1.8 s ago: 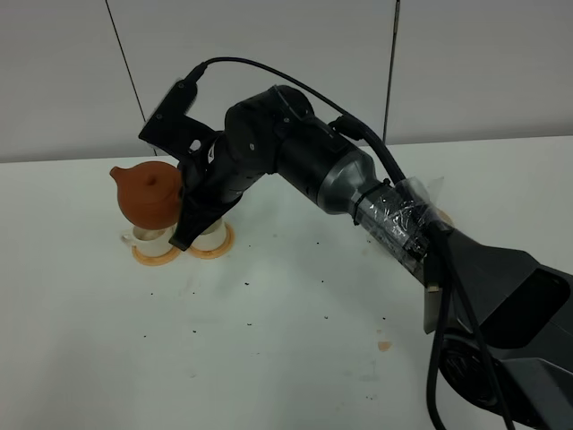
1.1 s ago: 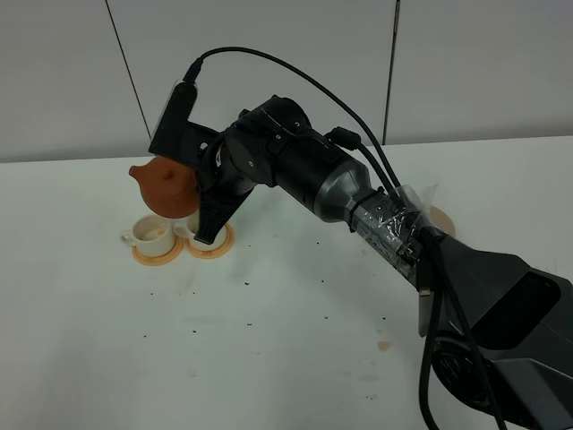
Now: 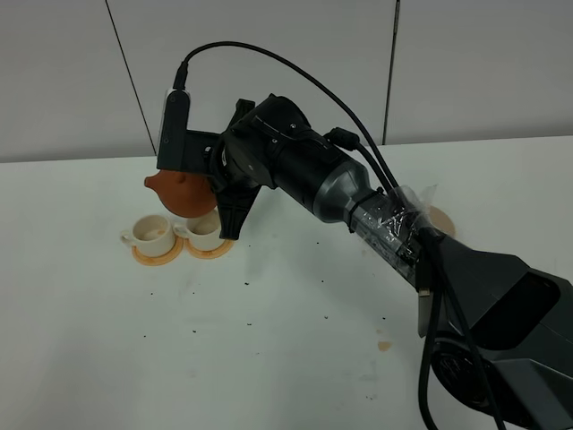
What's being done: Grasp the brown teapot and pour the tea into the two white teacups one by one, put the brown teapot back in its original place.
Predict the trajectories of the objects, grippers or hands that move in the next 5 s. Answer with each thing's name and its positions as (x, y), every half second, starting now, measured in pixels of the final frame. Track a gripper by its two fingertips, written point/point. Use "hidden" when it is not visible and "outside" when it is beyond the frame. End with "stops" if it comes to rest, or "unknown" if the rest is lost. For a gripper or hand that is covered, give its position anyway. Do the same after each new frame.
brown teapot: (188, 185) (189, 184) (189, 182) (188, 181) (183, 181) (180, 181) (172, 183) (168, 185) (166, 181) (170, 182) (183, 184)
black robot gripper: (226, 188)/(227, 181) (226, 185)/(226, 177) (226, 181)/(226, 174) (225, 178)/(224, 171) (220, 178)/(219, 170) (216, 176)/(215, 169) (209, 175)/(207, 168) (204, 175)/(201, 168) (202, 171)/(200, 164) (206, 171)/(203, 163) (218, 172)/(215, 165)

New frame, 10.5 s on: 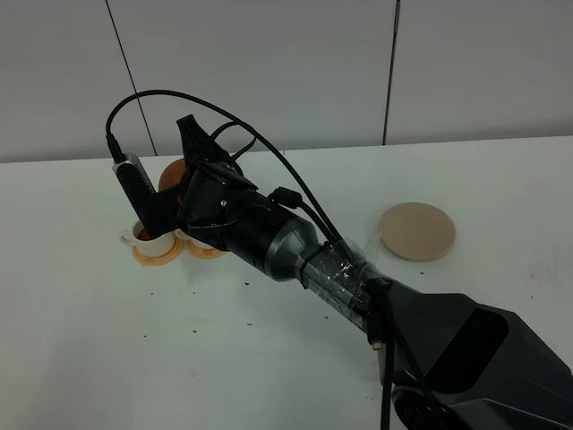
brown teapot: (188, 189) (188, 189) (186, 185) (176, 188) (158, 221) (142, 254) (148, 260) (167, 251) (202, 223) (236, 196) (253, 202)
black robot gripper: (219, 173)/(217, 166) (219, 173)/(217, 165) (218, 171)/(216, 163) (211, 178)/(208, 170) (196, 217)/(195, 210) (183, 256)/(183, 248) (189, 262)/(190, 254) (207, 256)/(209, 248) (239, 233)/(241, 225) (270, 211)/(273, 204) (286, 218)/(289, 211)

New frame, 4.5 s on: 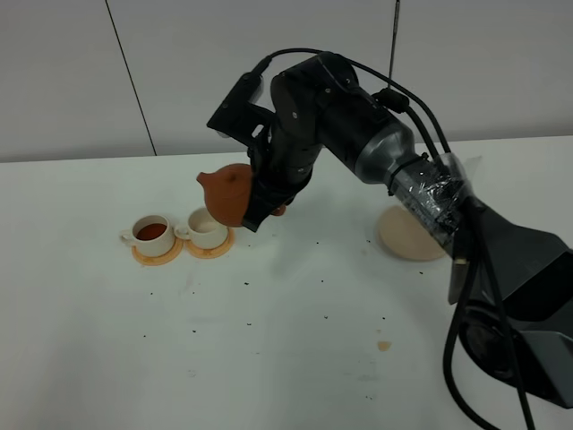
brown teapot: (235, 195) (253, 201) (246, 216) (244, 226) (247, 226) (257, 215) (244, 201) (241, 196) (238, 193) (235, 196) (239, 193)
black robot gripper: (269, 211)/(272, 203) (286, 217)/(289, 210) (280, 231)/(283, 224) (278, 239)/(280, 232) (281, 237)/(284, 230) (293, 222)/(295, 214) (281, 204)/(281, 197) (278, 195)/(278, 188) (274, 189)/(273, 182) (271, 188)/(269, 181) (275, 184)/(272, 176)

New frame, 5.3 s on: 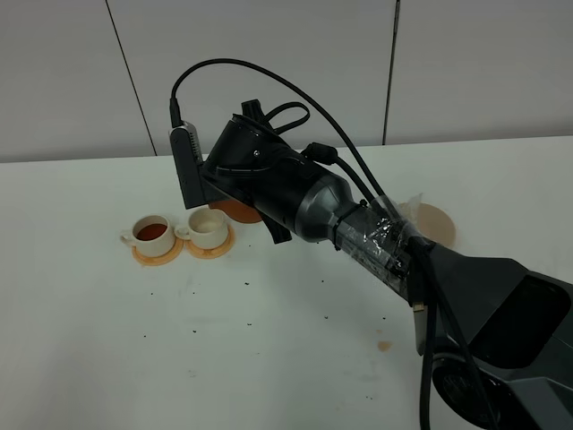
black robot gripper: (277, 181)/(274, 174) (270, 180)/(267, 173) (266, 178)/(263, 171) (269, 174)/(266, 166) (275, 170)/(272, 163) (274, 172)/(271, 165) (272, 172)/(268, 166) (271, 171)/(268, 165) stops

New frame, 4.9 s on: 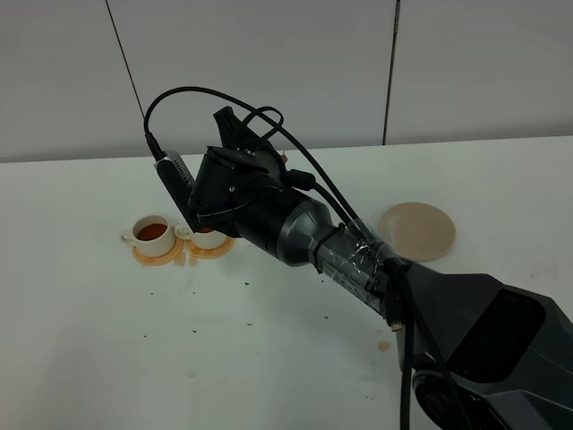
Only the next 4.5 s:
black robot gripper: (270, 168)/(267, 161) (269, 166)/(265, 159) (268, 165)/(265, 159) (268, 165)/(264, 159) (268, 164)/(264, 158) (268, 166)/(264, 160) (268, 176)/(265, 169) (267, 184)/(265, 177) (264, 189)/(266, 182) (269, 207)/(272, 200)

